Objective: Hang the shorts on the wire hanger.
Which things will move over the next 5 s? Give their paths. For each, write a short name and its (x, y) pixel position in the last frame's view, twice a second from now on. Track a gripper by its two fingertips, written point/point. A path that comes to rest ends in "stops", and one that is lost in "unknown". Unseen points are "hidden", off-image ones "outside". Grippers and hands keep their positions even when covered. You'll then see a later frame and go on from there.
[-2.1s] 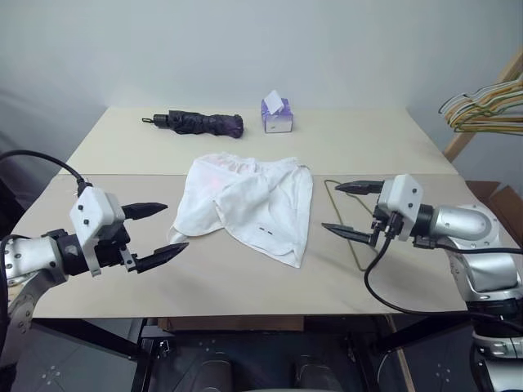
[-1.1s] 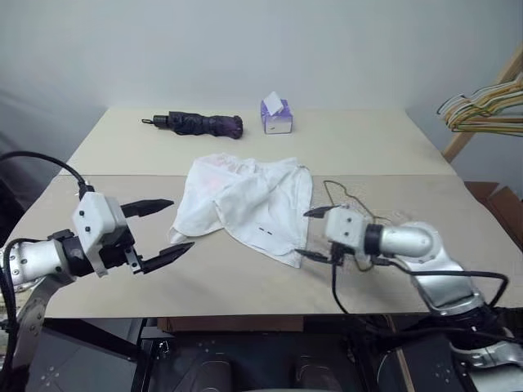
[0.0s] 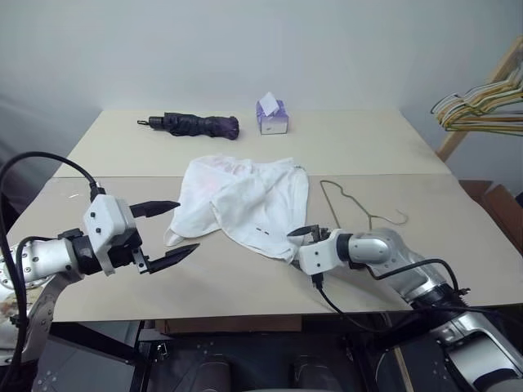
white shorts: (243, 205) (238, 203) (226, 205) (220, 213) (211, 213) (208, 212) (202, 215) (196, 218) (202, 226) (224, 244) (214, 160)
olive green wire hanger: (355, 222) (354, 222) (355, 222) (355, 222) (348, 220) (345, 220) (346, 220) (348, 220) (346, 220) stops
left gripper: (181, 204)/(200, 243) (181, 202)/(200, 241) (182, 199)/(199, 239) (194, 223)/(207, 262) (210, 253)/(216, 280) (208, 264)/(210, 268) (186, 260)/(187, 265) (160, 257)/(162, 263) (153, 261)/(154, 267) (160, 273)/(159, 280) (138, 120)/(137, 126)
right gripper: (287, 235)/(290, 262) (270, 244)/(274, 251) (234, 237)/(239, 252) (254, 233)/(260, 267) (280, 227)/(286, 267) (281, 225)/(288, 265) (274, 221)/(278, 251) (267, 218)/(270, 234) (278, 233)/(279, 240) (311, 266)/(312, 273) (300, 137)/(302, 143)

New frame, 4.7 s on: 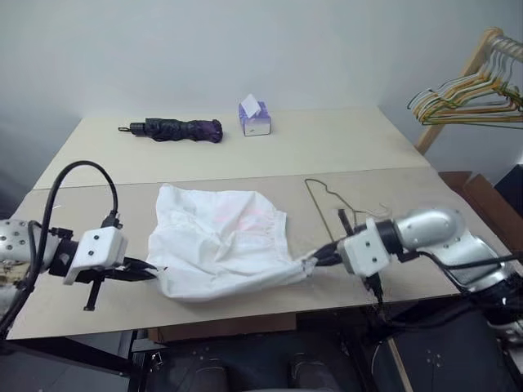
white shorts: (222, 244) (209, 105) (211, 47) (210, 140) (208, 233) (212, 252) (218, 264) (219, 266) (220, 265) (218, 266) (204, 274)
olive green wire hanger: (340, 219) (345, 217) (348, 219) (339, 218) (329, 218) (335, 219) (340, 220) (342, 220) (344, 219) (347, 196) (315, 180)
left gripper: (158, 269)/(157, 276) (125, 20)/(123, 25) outside outside (149, 305)/(152, 314) (156, 341)/(156, 350) (161, 303)/(149, 343) (188, 221)/(189, 265) (208, 197)/(215, 238) (225, 185)/(236, 222) (233, 153)/(245, 182)
right gripper: (310, 258)/(311, 265) (294, 56)/(296, 61) (323, 10)/(326, 14) (310, 127)/(312, 131) (297, 243)/(298, 249) (304, 267)/(306, 274) (315, 264)/(323, 292) (359, 235)/(350, 253) (367, 236)/(359, 246) (370, 221)/(367, 227) (357, 182)/(357, 186)

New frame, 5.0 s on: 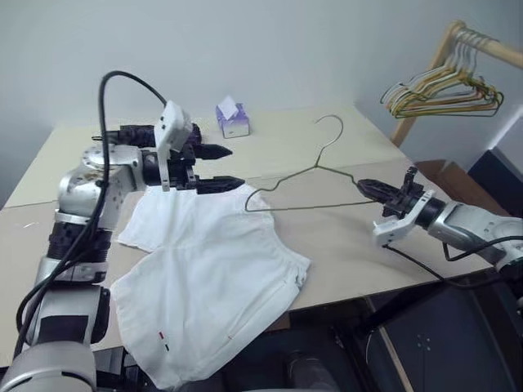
white shorts: (204, 274) (195, 277) (193, 278) (194, 277) (201, 274) (207, 271) (208, 270) (208, 270) (214, 268) (218, 264) (219, 263)
olive green wire hanger: (315, 180) (297, 168) (296, 165) (284, 192) (286, 206) (290, 208) (315, 217) (348, 222) (353, 234) (341, 228) (326, 226)
left gripper: (233, 153)/(245, 182) (253, 193)/(257, 221) (254, 206)/(254, 210) (235, 217)/(235, 221) (231, 221)/(231, 225) (234, 221)/(234, 226) (221, 207)/(224, 226) (208, 197)/(214, 232) (204, 206)/(209, 243) (200, 205)/(206, 242) (198, 205)/(205, 241)
right gripper: (357, 182)/(357, 186) (343, 166)/(343, 171) (343, 162)/(342, 167) (341, 184)/(340, 214) (330, 207)/(330, 238) (321, 222)/(321, 235) (340, 246)/(339, 250) (361, 264)/(360, 267) (367, 277)/(366, 280) (355, 270)/(354, 273) (340, 265)/(339, 268)

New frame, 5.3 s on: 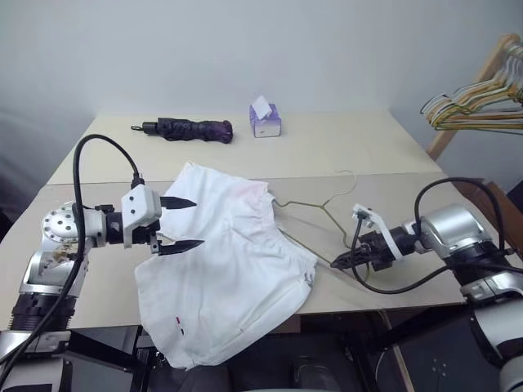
white shorts: (220, 262) (219, 260) (222, 258) (222, 257) (223, 257) (219, 256) (211, 259) (205, 262) (204, 263) (201, 264) (199, 265)
olive green wire hanger: (317, 227) (316, 213) (318, 204) (313, 196) (307, 188) (295, 181) (273, 185) (255, 188) (253, 185) (248, 180) (247, 178)
left gripper: (197, 205)/(204, 241) (197, 204)/(205, 241) (197, 204)/(205, 241) (196, 205)/(205, 242) (196, 206)/(204, 242) (201, 202)/(207, 230) (209, 201)/(212, 216) (215, 200)/(216, 203) (213, 197)/(215, 200) stops
right gripper: (331, 263)/(330, 266) (328, 251)/(327, 254) (329, 241)/(328, 244) (324, 231)/(323, 234) (319, 220)/(318, 223) (315, 215)/(315, 218) (305, 215)/(305, 218) (299, 212)/(298, 218) (313, 201)/(307, 218) (302, 226)/(297, 241) (269, 253)/(270, 260)

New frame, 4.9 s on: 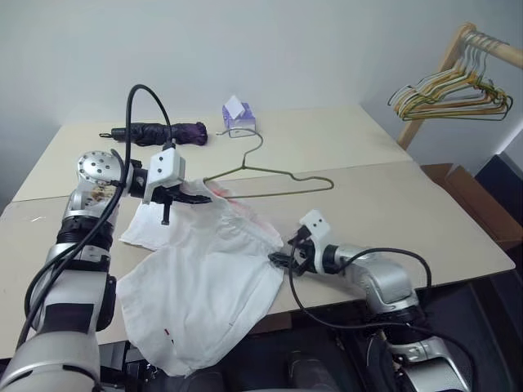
white shorts: (199, 265) (202, 269) (207, 274) (212, 273) (216, 271) (224, 264) (234, 254) (242, 250) (253, 248) (283, 243) (346, 220)
olive green wire hanger: (246, 177) (240, 193) (231, 211) (226, 216) (222, 219) (231, 217) (239, 198) (245, 187) (270, 181) (336, 181) (411, 155)
left gripper: (210, 198)/(212, 202) (203, 210)/(204, 213) (194, 223)/(195, 227) (191, 226)/(192, 229) (188, 227)/(190, 230) (199, 224)/(200, 227) (206, 207)/(208, 211) (214, 201)/(216, 205) (214, 179)/(219, 189) (211, 109)/(229, 145) (251, 96)/(275, 125)
right gripper: (269, 255)/(270, 261) (278, 246)/(280, 252) (289, 236)/(292, 241) (295, 230)/(297, 234) (297, 225)/(298, 229) (306, 201)/(290, 230) (303, 198)/(293, 219) (298, 208)/(293, 218) (305, 221)/(303, 225) (342, 231)/(343, 236) (402, 203)/(401, 210)

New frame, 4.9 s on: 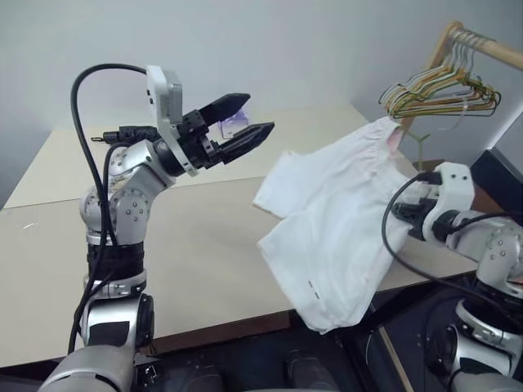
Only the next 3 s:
white shorts: (337, 220) (379, 219) (421, 218) (438, 221) (441, 228) (445, 234) (451, 239)
left gripper: (250, 96)/(275, 124) (254, 97)/(279, 126) (258, 98)/(283, 128) (255, 108)/(280, 138) (239, 131)/(265, 160) (224, 155)/(250, 183) (213, 176)/(239, 204)
right gripper: (392, 207)/(392, 212) (441, 188)/(437, 204) (489, 169)/(481, 197) (491, 160)/(477, 191) (453, 151)/(427, 177) (414, 141)/(378, 164) (360, 149)/(328, 174)

